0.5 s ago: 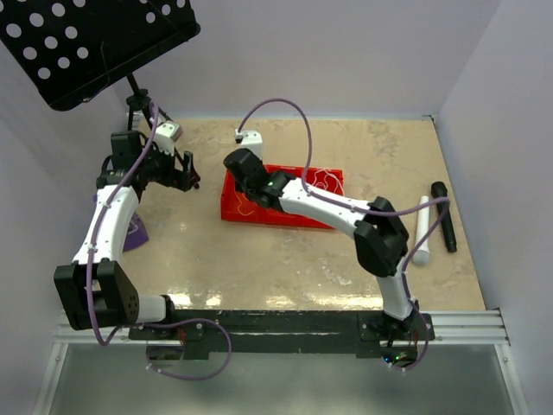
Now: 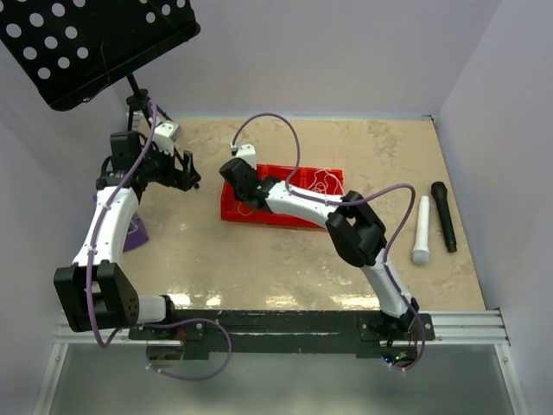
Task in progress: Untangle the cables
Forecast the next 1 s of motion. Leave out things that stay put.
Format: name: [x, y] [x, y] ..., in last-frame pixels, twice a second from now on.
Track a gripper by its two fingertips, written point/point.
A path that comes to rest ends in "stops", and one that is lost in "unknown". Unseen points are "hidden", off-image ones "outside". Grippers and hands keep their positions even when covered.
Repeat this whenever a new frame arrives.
robot's right gripper: [242, 187]/[246, 187] [237, 185]/[255, 182] [265, 159]/[292, 156]

